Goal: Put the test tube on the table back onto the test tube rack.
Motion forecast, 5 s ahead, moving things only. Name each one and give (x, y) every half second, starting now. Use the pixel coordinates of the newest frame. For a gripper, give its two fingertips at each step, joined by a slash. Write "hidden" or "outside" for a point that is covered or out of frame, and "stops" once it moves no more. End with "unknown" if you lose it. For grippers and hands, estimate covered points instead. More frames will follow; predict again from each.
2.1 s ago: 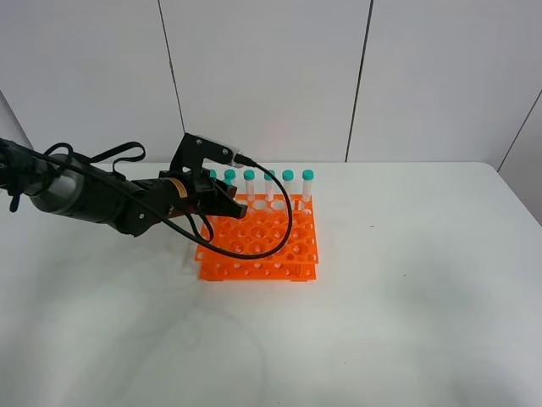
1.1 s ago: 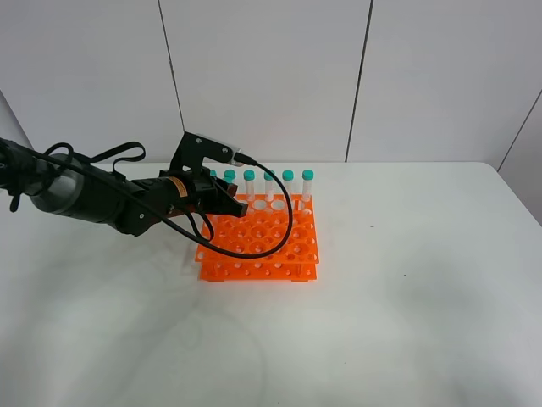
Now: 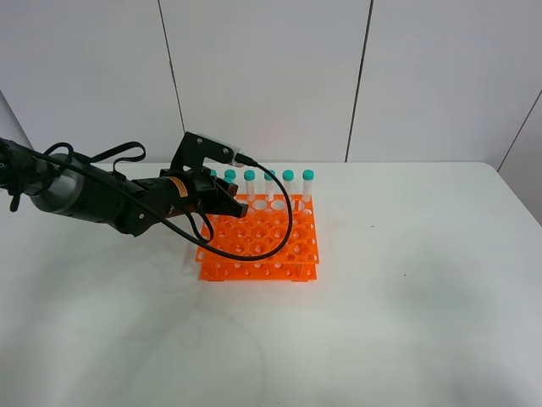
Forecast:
black robot gripper: (246, 211)/(236, 189) (247, 212)/(241, 191) (247, 211)/(241, 191) (242, 197)/(236, 177) (215, 153)/(210, 134) (160, 161)/(153, 145) (104, 169)/(97, 156) outside outside outside outside

